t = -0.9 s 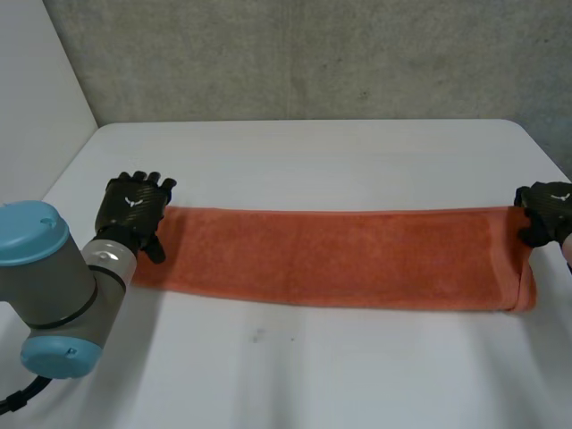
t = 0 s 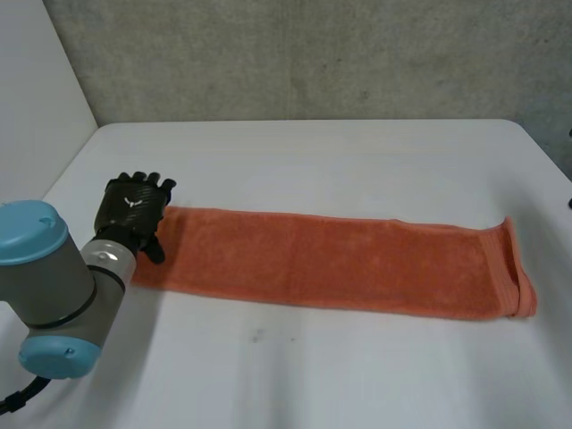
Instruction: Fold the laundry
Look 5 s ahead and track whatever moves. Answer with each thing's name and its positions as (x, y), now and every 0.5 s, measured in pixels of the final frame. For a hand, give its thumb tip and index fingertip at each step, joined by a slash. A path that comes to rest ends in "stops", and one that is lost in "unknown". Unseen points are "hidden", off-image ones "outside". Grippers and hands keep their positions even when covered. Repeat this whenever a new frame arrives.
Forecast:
orange towel: (334, 262) (334, 262) (345, 261) (361, 267) (331, 271) (323, 273) (323, 273) (319, 273) (311, 272) (309, 273) (320, 284)
left robot hand: (159, 259)/(173, 182) (159, 261)/(173, 184) (160, 265)/(173, 188) (158, 263)/(172, 185) (157, 263)/(172, 185) (219, 268)/(242, 182) (266, 273)/(294, 184) (289, 289)/(316, 203) (218, 284)/(222, 209) (208, 279)/(214, 197) (196, 282)/(202, 195)
right robot hand: (570, 205)/(570, 133) (507, 310)/(485, 250) (534, 292)/(523, 262) (461, 172)/(445, 143) (279, 243)/(265, 222) (367, 291)/(342, 224) (400, 311)/(377, 241) (400, 321)/(385, 262) (399, 318)/(388, 274) (404, 309)/(397, 278) (385, 249)/(372, 224)

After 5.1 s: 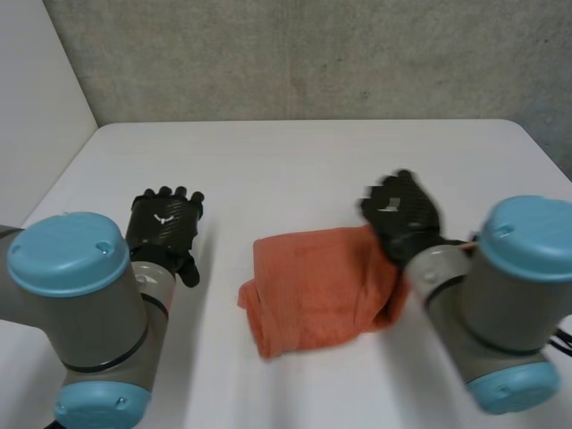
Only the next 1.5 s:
orange towel: (323, 286) (315, 289) (307, 292) (304, 293)
left robot hand: (192, 282)/(198, 196) (220, 301)/(224, 218) (247, 319)/(250, 240) (208, 230)/(211, 132)
right robot hand: (380, 234)/(366, 210) (363, 269)/(347, 227) (346, 303)/(329, 244) (405, 210)/(399, 119)

